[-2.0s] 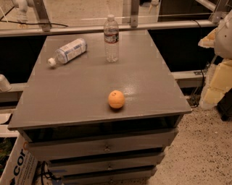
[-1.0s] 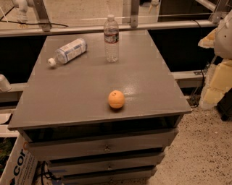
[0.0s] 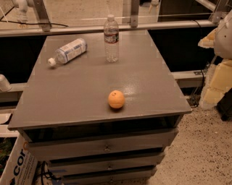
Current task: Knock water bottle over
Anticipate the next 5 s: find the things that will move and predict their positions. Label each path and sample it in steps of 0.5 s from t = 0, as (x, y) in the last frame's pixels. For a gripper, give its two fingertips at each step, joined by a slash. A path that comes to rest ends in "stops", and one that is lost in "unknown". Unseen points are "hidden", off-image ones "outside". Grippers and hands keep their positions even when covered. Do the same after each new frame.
robot gripper with yellow fingers: (205, 106)/(199, 44) (205, 106)/(199, 44) (205, 106)/(199, 44) (205, 106)/(199, 44) (201, 105)/(196, 44) (196, 102)/(193, 44) (181, 96)/(178, 47) (168, 92)/(163, 48) (164, 91)/(159, 48) (163, 89)/(160, 46) (160, 82)/(163, 41)

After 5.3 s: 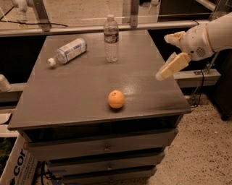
robot gripper with yellow fingers: (158, 78)/(165, 38) (150, 68)/(162, 34) (141, 58)/(157, 29) (130, 53)/(145, 27) (120, 52)/(134, 26) (111, 51)/(125, 27) (107, 50)/(121, 28) (105, 49)/(118, 30) (107, 46)/(116, 30) (108, 43)/(113, 30) (109, 43)/(113, 30)

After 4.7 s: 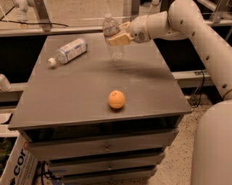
clear water bottle with red-edged label: (113, 38) (115, 38) (118, 42) (121, 45) (123, 49) (122, 52) (121, 54) (121, 54) (131, 62) stops
robot gripper with yellow fingers: (108, 42)/(113, 30) (110, 44)/(113, 31) (114, 47)/(115, 35) (117, 52)/(117, 39) (121, 57)/(120, 44) (121, 61)/(119, 47) (121, 63)/(118, 48) (122, 63)/(117, 47) (130, 70)/(112, 35) (129, 70)/(113, 35) (132, 70)/(118, 35)

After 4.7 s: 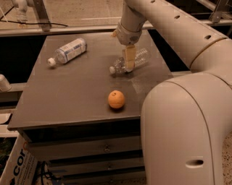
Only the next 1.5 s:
robot gripper with yellow fingers: (129, 70)/(113, 35) (133, 70)/(121, 34) (138, 69)/(129, 34) (146, 65)/(143, 29)

